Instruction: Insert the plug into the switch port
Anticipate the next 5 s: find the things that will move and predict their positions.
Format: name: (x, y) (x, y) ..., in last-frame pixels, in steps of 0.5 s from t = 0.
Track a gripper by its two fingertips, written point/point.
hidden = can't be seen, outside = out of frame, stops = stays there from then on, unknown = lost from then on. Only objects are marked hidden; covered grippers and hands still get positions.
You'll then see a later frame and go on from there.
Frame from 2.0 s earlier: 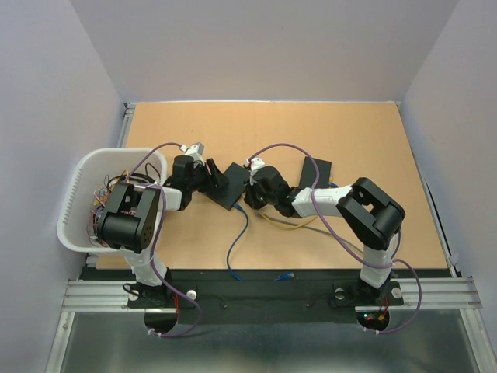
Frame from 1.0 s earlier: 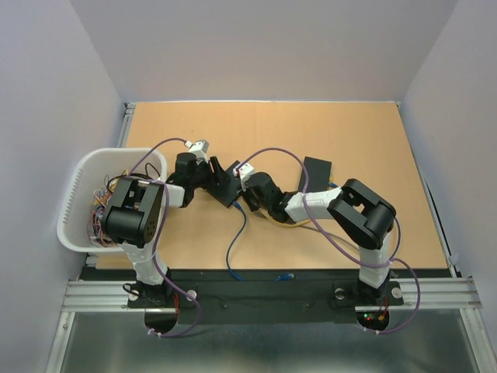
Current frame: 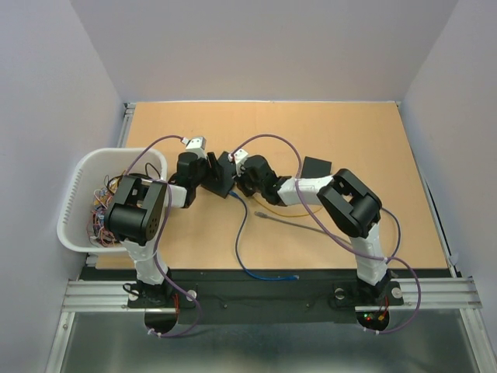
black network switch: (221, 175) (226, 183) (231, 184) stops
gray ethernet cable: (321, 232) (321, 232) (321, 232) (321, 232) (321, 232) (321, 232) (318, 242) (315, 242) (311, 240) stops
robot's left gripper: (213, 171)/(225, 170) (218, 178)/(228, 176) (216, 178)/(226, 176) (215, 178)/(225, 176) (216, 179)/(226, 176) (217, 179)/(226, 177) (217, 179)/(226, 176) (218, 168)/(227, 167) (253, 176)/(257, 184) (253, 194)/(256, 200) (251, 192)/(253, 199)
robot's right gripper: (235, 187)/(237, 185) (228, 194)/(239, 183) (254, 209)/(265, 200) (260, 226)/(267, 219) (259, 222)/(267, 215) (256, 219)/(264, 213) (260, 217)/(260, 217) (258, 210)/(259, 210) stops

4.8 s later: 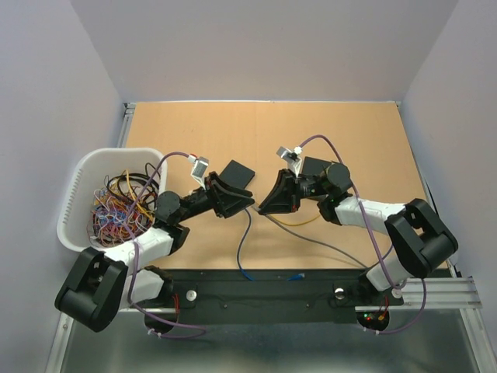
gray ethernet cable: (311, 240) (309, 244) (308, 246) (310, 245) (309, 242) (308, 241) (308, 240) (305, 243) (301, 248) stops
robot's left gripper: (252, 193)/(254, 199) (251, 192)/(253, 200) (254, 193)/(256, 202) (257, 195)/(260, 203) (258, 196)/(259, 200) (255, 191)/(258, 201) (254, 195)/(256, 200) (249, 191)/(251, 195) (246, 189)/(246, 189) (233, 188)/(239, 190) (213, 186)/(227, 186)
robot's right gripper: (258, 209)/(257, 209) (254, 212)/(254, 212) (253, 209)/(253, 210) (255, 209)/(254, 209) (255, 207)/(254, 207) (253, 201)/(252, 201) (253, 200)/(253, 200) (255, 200)/(254, 200) (257, 194)/(256, 194) (253, 197)/(256, 192) (259, 236)/(266, 229)

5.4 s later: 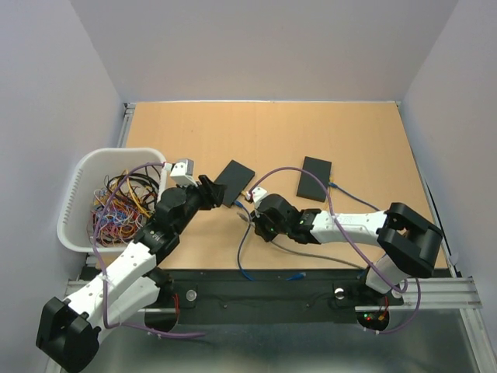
gray ethernet cable: (301, 254) (285, 246) (283, 246) (283, 249) (283, 249) (283, 252) (285, 257) (286, 257) (292, 256) (309, 249) (307, 241)
robot's left gripper: (212, 185)/(225, 185) (217, 180)/(227, 184) (223, 183)/(232, 191) (229, 186)/(233, 192) (233, 191)/(233, 191) (231, 182)/(231, 182) (233, 189)/(233, 189) (233, 188)/(233, 188) (228, 188)/(236, 186) (213, 178)/(224, 174) (214, 163)/(225, 159)
robot's right gripper: (257, 231)/(257, 231) (247, 221)/(247, 221) (248, 223)/(248, 223) (246, 223)/(246, 223) (245, 223)/(245, 223) (245, 208)/(254, 196) (239, 204)/(249, 196) (233, 200)/(236, 198) (236, 198)/(238, 196) (273, 189)/(275, 187) (266, 189)/(268, 188)

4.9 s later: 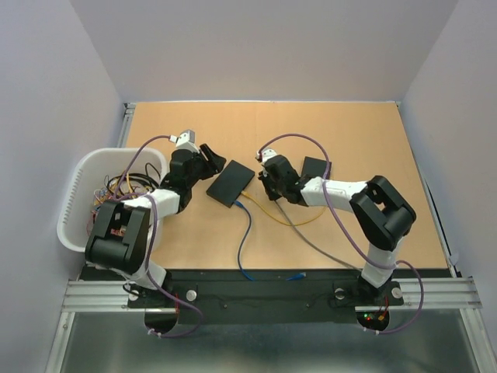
gray ethernet cable: (308, 242) (304, 236) (303, 235) (302, 232) stops
robot's left gripper: (214, 163)/(225, 159) (223, 166)/(232, 164) (229, 163)/(238, 163) (232, 161)/(240, 162) (221, 157)/(231, 156) (224, 162)/(231, 161) (228, 163)/(235, 162) (228, 166)/(235, 165) (227, 168)/(234, 167) (223, 167)/(231, 166) (224, 165)/(231, 164)
robot's right gripper: (268, 190)/(270, 189) (258, 186)/(260, 185) (255, 186)/(257, 185) (252, 186)/(254, 184) (252, 186)/(254, 184) (252, 186)/(254, 184) (251, 185)/(253, 184) (251, 187)/(253, 186) (249, 188)/(251, 187) (246, 186)/(248, 185) (245, 185)/(247, 183)

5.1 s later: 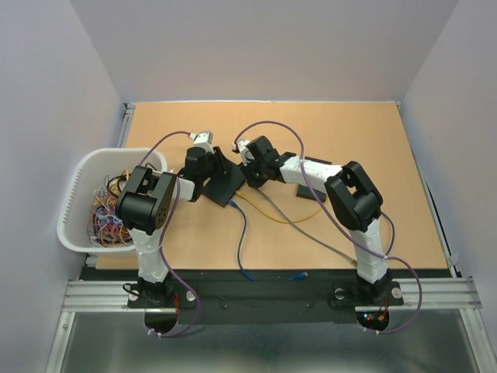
robot's left gripper: (225, 165)/(232, 164) (229, 166)/(236, 165) (214, 157)/(226, 154) (205, 152)/(226, 148) (207, 176)/(230, 175) (195, 182)/(220, 182) (185, 182)/(211, 180) (184, 182)/(210, 179) (181, 182)/(207, 178) (166, 186)/(190, 180) (153, 179)/(179, 171)
robot's right gripper: (246, 185)/(248, 183) (233, 179)/(241, 171) (242, 186)/(258, 172) (262, 197)/(283, 186) (288, 203)/(313, 200) (310, 205)/(339, 207) (319, 204)/(348, 207) (320, 204)/(349, 207) (320, 204)/(348, 207) (319, 204)/(348, 207) (325, 202)/(352, 205)

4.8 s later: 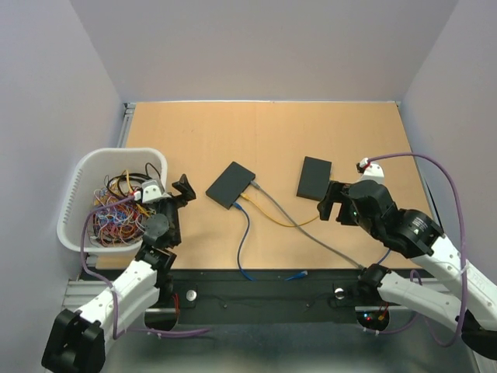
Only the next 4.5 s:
robot's left gripper: (158, 182)/(183, 174) (151, 169)/(176, 163) (152, 156)/(178, 153) stops
robot's right gripper: (320, 205)/(348, 207) (326, 202)/(352, 204) (318, 205)/(344, 206) (314, 188)/(341, 188) (344, 186)/(370, 191) (336, 181)/(359, 181) stops

